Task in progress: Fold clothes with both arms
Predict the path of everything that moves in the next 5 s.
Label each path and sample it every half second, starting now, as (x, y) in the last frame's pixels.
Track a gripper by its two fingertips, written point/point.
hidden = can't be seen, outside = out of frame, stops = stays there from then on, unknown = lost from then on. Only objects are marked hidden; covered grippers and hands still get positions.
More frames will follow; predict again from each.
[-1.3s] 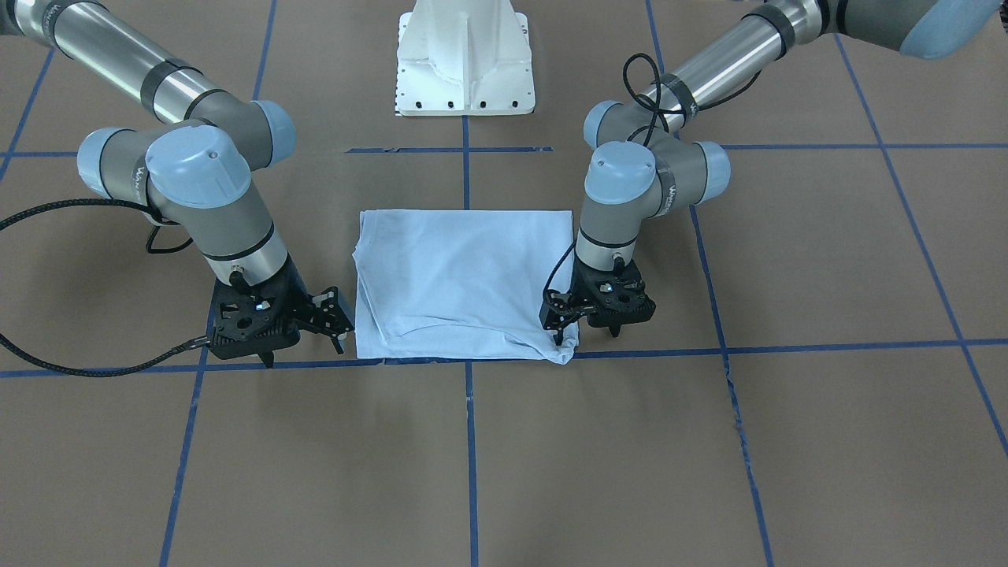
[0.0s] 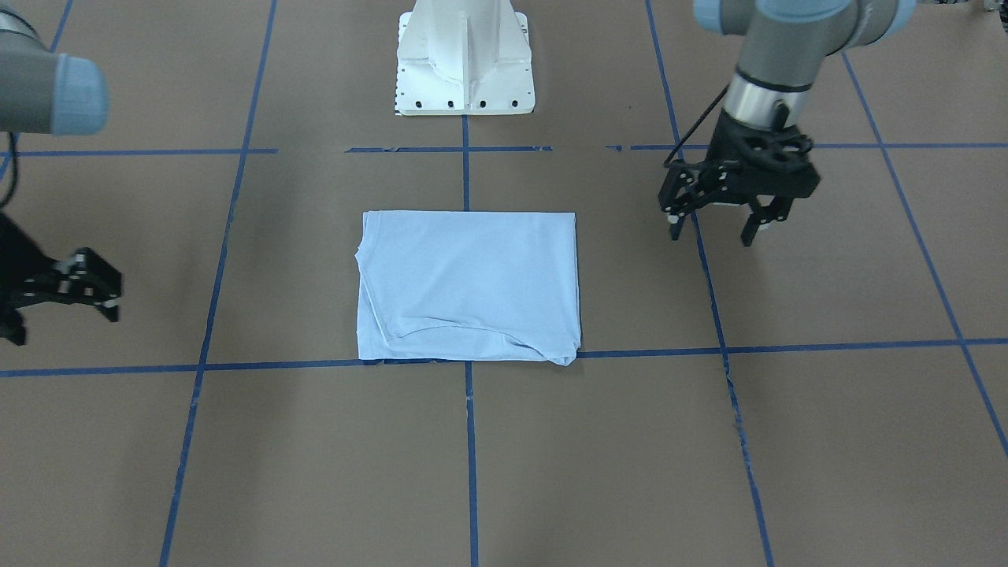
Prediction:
robot's left gripper: (746, 244)/(680, 237) (978, 202)/(897, 192) outside outside outside outside outside outside outside stops
robot's right gripper: (114, 317)/(29, 338) outside outside outside outside outside outside outside stops

